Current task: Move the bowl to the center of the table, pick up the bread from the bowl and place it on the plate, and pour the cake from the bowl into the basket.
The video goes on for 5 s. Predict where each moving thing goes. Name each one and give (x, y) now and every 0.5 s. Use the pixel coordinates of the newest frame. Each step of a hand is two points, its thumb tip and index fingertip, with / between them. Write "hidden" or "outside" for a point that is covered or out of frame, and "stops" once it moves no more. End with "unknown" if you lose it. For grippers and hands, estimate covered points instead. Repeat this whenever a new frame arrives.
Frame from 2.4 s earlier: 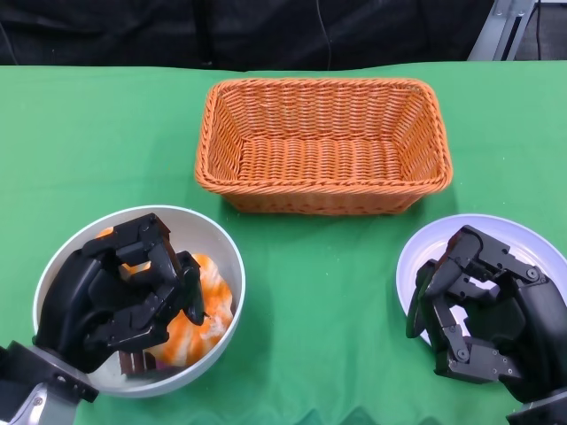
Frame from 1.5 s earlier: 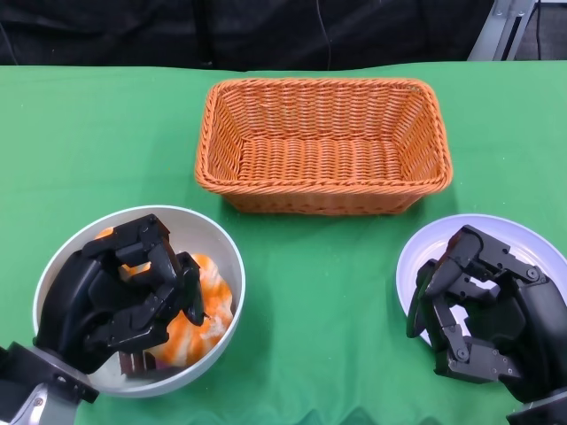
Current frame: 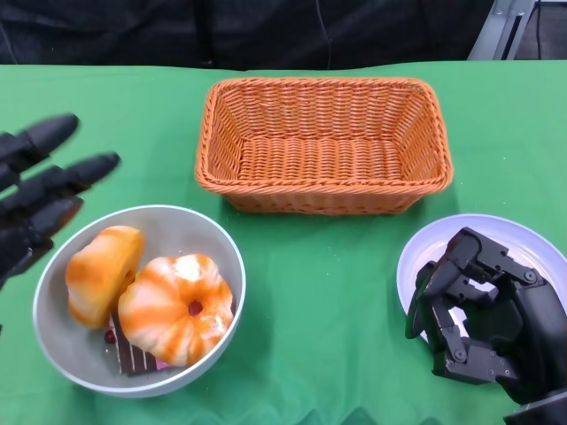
grey bowl: (139, 301) (139, 301) (139, 301) (139, 301) (139, 301) (139, 301) (139, 301) (139, 301) (150, 303) (169, 307) (198, 309)
oblong bread roll: (103, 276) (103, 276) (103, 276) (103, 276) (103, 276) (103, 276) (104, 277) (105, 278) (116, 278) (134, 280) (160, 283)
round ring-shaped bread: (175, 310) (175, 310) (175, 310) (175, 310) (175, 310) (175, 310) (175, 310) (175, 310) (186, 312) (205, 316) (232, 318)
chocolate cake slice: (132, 344) (132, 344) (132, 344) (132, 344) (132, 344) (132, 344) (132, 344) (132, 344) (142, 345) (160, 348) (187, 350)
left robot hand: (80, 202)/(76, 120) (66, 209)/(54, 127) (64, 223)/(48, 145) (74, 240)/(58, 169) (79, 246)/(61, 180) (77, 248)/(67, 186) (90, 249)/(83, 189) (99, 251)/(94, 189) (110, 250)/(106, 188) (126, 250)/(122, 188) (156, 253)/(145, 190)

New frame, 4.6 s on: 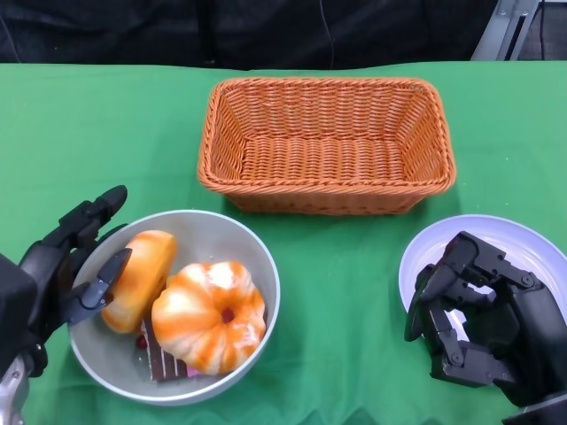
grey bowl: (174, 307) (204, 310) (224, 311) (255, 313) (273, 314) (284, 315) (295, 319) stops
oblong bread roll: (138, 281) (166, 283) (183, 286) (210, 289) (226, 291) (236, 293) (247, 296) stops
round ring-shaped bread: (209, 317) (237, 319) (257, 319) (288, 319) (305, 319) (316, 320) (327, 325) stops
chocolate cake slice: (164, 349) (192, 351) (213, 353) (243, 355) (260, 357) (270, 359) (280, 361) stops
left robot hand: (129, 250)/(125, 188) (163, 253)/(151, 190) (184, 255)/(163, 193) (211, 260)/(188, 200) (226, 263)/(204, 204) (235, 266)/(214, 207) (227, 264)/(209, 204) (194, 255)/(176, 198) (176, 252)/(154, 211) (139, 262)/(140, 240) (130, 259)/(135, 247)
right robot hand: (421, 303)/(409, 338) (421, 303)/(409, 338) (421, 303)/(409, 338) (421, 303)/(409, 338) (421, 303)/(409, 338) (421, 303)/(409, 338) (421, 303)/(410, 339) (423, 303)/(412, 338) (427, 302)/(417, 337) (437, 301)/(426, 335) (439, 302)/(427, 336)

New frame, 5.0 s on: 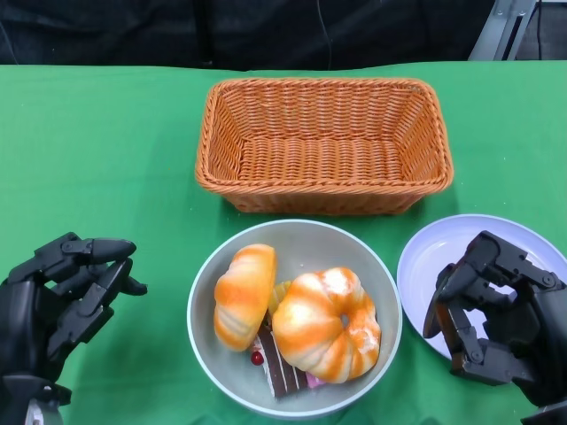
left robot hand: (130, 259)/(135, 247) (143, 268)/(146, 259) (148, 274)/(150, 267) (149, 277)/(150, 269) (153, 279)/(155, 272) (159, 281)/(160, 274) (163, 287)/(164, 279) (163, 284)/(164, 276) (163, 283)/(165, 275) (167, 280)/(168, 264) (188, 282)/(175, 247)
right robot hand: (439, 302)/(427, 336) (449, 267)/(442, 255) (424, 251)/(415, 220) (387, 246)/(348, 187) (348, 264)/(296, 203) (310, 287)/(247, 232) (289, 294)/(223, 239) (288, 294)/(222, 241) (287, 296)/(220, 243) (284, 306)/(213, 256) (280, 316)/(208, 268)

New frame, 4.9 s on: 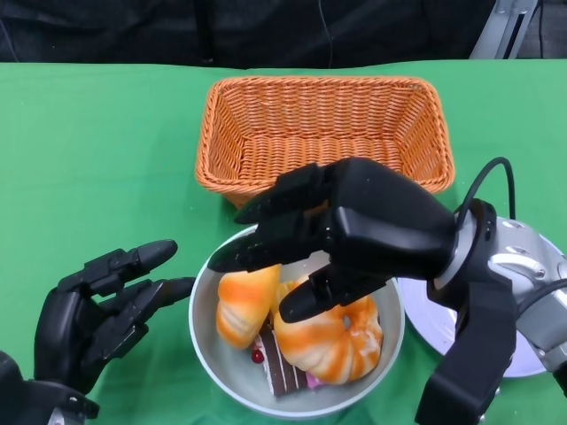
left robot hand: (191, 282)/(175, 245) (177, 285)/(175, 253) (165, 283)/(171, 257) (155, 274)/(159, 255) (146, 266)/(147, 253) (139, 256)/(138, 246) (142, 254)/(140, 244) (144, 251)/(142, 241) (141, 251)/(140, 242) (137, 249)/(136, 239) (138, 248)/(136, 239)
right robot hand: (281, 313)/(208, 266) (278, 325)/(207, 279) (276, 334)/(206, 290) (276, 338)/(208, 296) (276, 343)/(210, 302) (279, 346)/(215, 307) (274, 345)/(214, 310) (268, 342)/(212, 312) (261, 329)/(217, 306) (261, 325)/(222, 309) (261, 320)/(232, 311)

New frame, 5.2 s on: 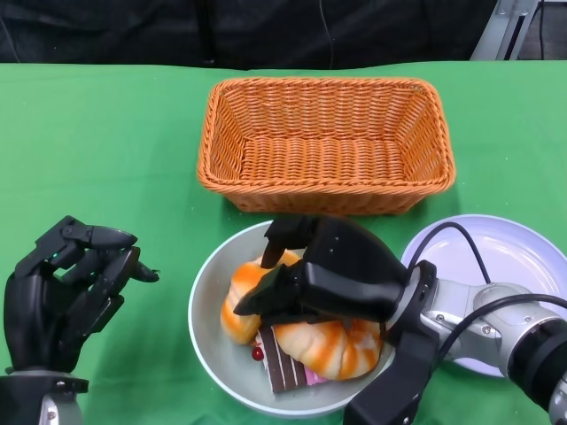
oblong bread roll: (259, 293) (256, 285) (251, 277) (249, 296) (249, 296) (249, 296) (249, 296) (249, 296) (248, 296) (246, 299) (247, 302)
round ring-shaped bread: (327, 321) (325, 322) (323, 330) stops
right robot hand: (261, 318)/(235, 312) (263, 302)/(237, 296) (265, 271)/(241, 264) (269, 266)/(244, 259) (276, 291)/(240, 273) (276, 308)/(218, 251) (271, 321)/(212, 256) (265, 323)/(209, 258) (264, 319)/(211, 255) (263, 321)/(204, 252) (263, 322)/(210, 271)

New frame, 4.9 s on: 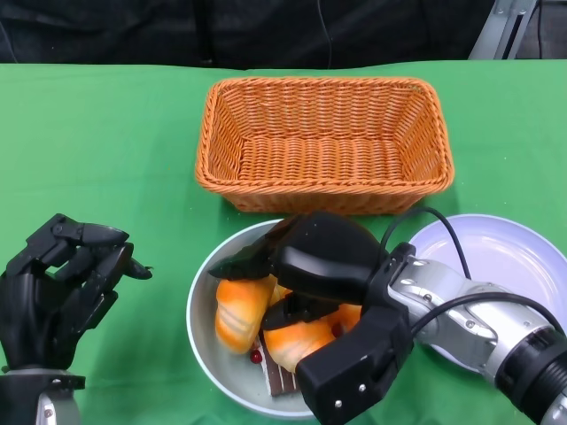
oblong bread roll: (246, 302) (249, 302) (251, 302) (256, 295) (265, 281) (285, 254) (315, 228) (393, 201) (457, 208) (477, 236) (481, 267)
right robot hand: (262, 322)/(209, 271) (265, 321)/(213, 274) (264, 321)/(216, 275) (266, 314)/(224, 266) (275, 299)/(238, 247) (296, 274)/(267, 221) (329, 250)/(306, 195) (417, 223)/(400, 165) (481, 231)/(468, 171) (499, 257)/(490, 201) (497, 281)/(496, 232)

